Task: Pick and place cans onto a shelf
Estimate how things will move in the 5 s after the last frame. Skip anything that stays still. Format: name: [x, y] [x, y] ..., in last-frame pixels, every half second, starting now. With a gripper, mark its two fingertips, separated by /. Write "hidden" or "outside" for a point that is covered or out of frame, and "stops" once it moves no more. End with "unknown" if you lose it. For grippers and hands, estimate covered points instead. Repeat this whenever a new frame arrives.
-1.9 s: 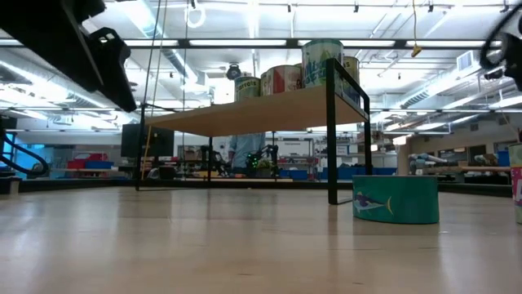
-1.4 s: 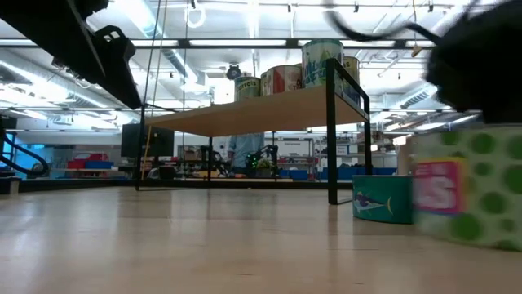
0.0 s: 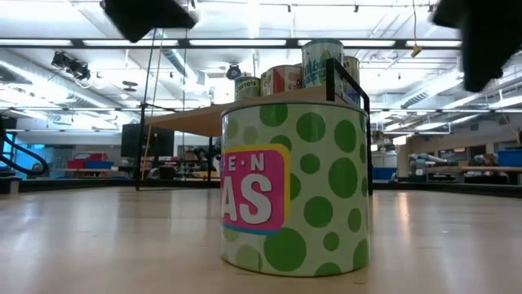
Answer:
green polka-dot peas can: [294, 188] [294, 188] [294, 188] [294, 188] [294, 188] [294, 188] [281, 141] [264, 96] [239, 64] [236, 75] [249, 87]
robot's left gripper: [190, 25]/outside [236, 28]/outside [288, 36]/outside [314, 81]/[326, 12] [308, 136]/[295, 117] [304, 179]/[295, 188] [311, 193]/[328, 188] [263, 101]/[278, 80] [235, 71]/[249, 59] [229, 84]/[246, 80] [245, 96]/[258, 90]
robot's right gripper: outside/[479, 85] outside outside outside outside outside outside outside outside outside outside

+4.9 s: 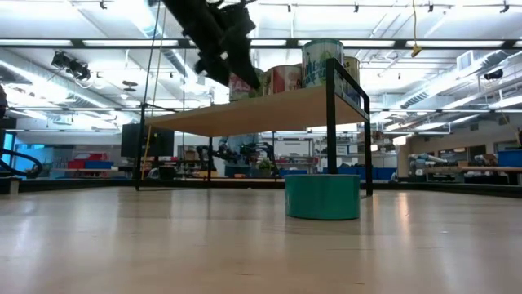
robot's left gripper: [243, 92]/[257, 87] [251, 100]/[265, 94] [251, 100]/[265, 94] [248, 105]/[261, 96] [247, 104]/[261, 95] [253, 100]/[268, 87] [253, 99]/[267, 87] [249, 102]/[263, 91] stops
robot's right gripper: outside outside outside outside outside outside/[519, 34] outside/[490, 33] outside outside outside outside

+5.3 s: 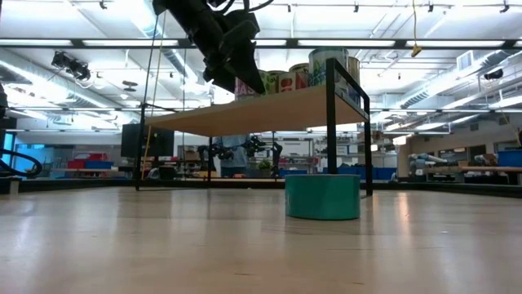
robot's left gripper: [251, 99]/[264, 92] [247, 102]/[260, 95] [250, 97]/[265, 87] [250, 80]/[265, 69] [249, 55]/[264, 37] [251, 40]/[251, 10] [251, 30]/outside [211, 48]/[218, 11] [216, 75]/[219, 70] [226, 86]/[228, 87] [234, 92]/[238, 97]

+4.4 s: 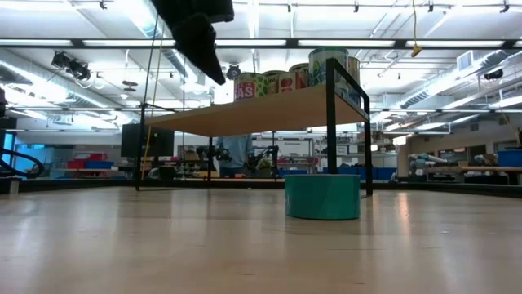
short teal tuna can: [322, 197] [322, 197] [322, 197] [322, 197] [322, 197] [322, 197] [322, 197] [322, 197] [322, 197] [294, 195] [266, 194]
robot's left gripper: [223, 84]/[224, 84] [232, 94]/[236, 98] [241, 87]/[247, 91] [246, 54]/[241, 42] [211, 29]/outside [163, 31]/outside [140, 56]/[102, 38] [105, 108]/[60, 94] [62, 126]/[6, 115] [70, 113]/[29, 94] [101, 109]/[75, 89]
robot's right gripper: outside outside outside outside outside outside outside/[512, 70] outside/[496, 135] [466, 145]/[454, 155] [351, 188]/[366, 193] [261, 161]/[291, 172]

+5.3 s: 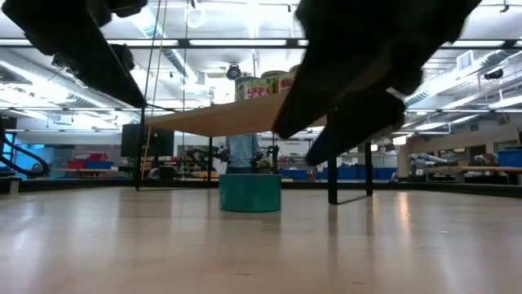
short teal tuna can: [250, 193] [250, 193] [250, 193] [247, 192] [238, 185] [216, 150] [201, 97] [207, 80] [213, 82] [220, 95] [227, 98]
robot's left gripper: [143, 105]/[124, 82] [194, 142]/[182, 127] [253, 147]/[255, 137] [255, 175]/[258, 168] [240, 186]/[239, 186] [223, 158]/[223, 158] [208, 97]/[208, 97] [214, 61]/[214, 60] [207, 93]/[207, 93] [214, 95]/[214, 95] [220, 95]/[220, 95]
robot's right gripper: [278, 135]/[309, 160] [331, 71]/[358, 125] [345, 15]/[371, 84] [343, 1]/[373, 78] [343, 4]/[373, 78] [349, 7]/[377, 80] [359, 5]/[381, 77] outside/[366, 67] outside/[362, 60] outside/[358, 58] outside/[354, 57]

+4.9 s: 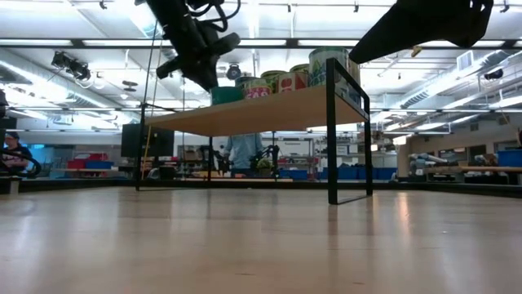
robot's left gripper: [219, 95]/[219, 94] [222, 98]/[223, 97] [221, 98]/[226, 96] [218, 96]/[231, 92] [220, 98]/[233, 93] [221, 80]/[228, 75] [218, 27]/[220, 16] outside outside outside [133, 15]/outside
robot's right gripper: outside/[355, 57] outside/[349, 52] outside/[348, 50] outside/[347, 48] outside/[347, 49] outside/[337, 17] outside outside outside outside outside

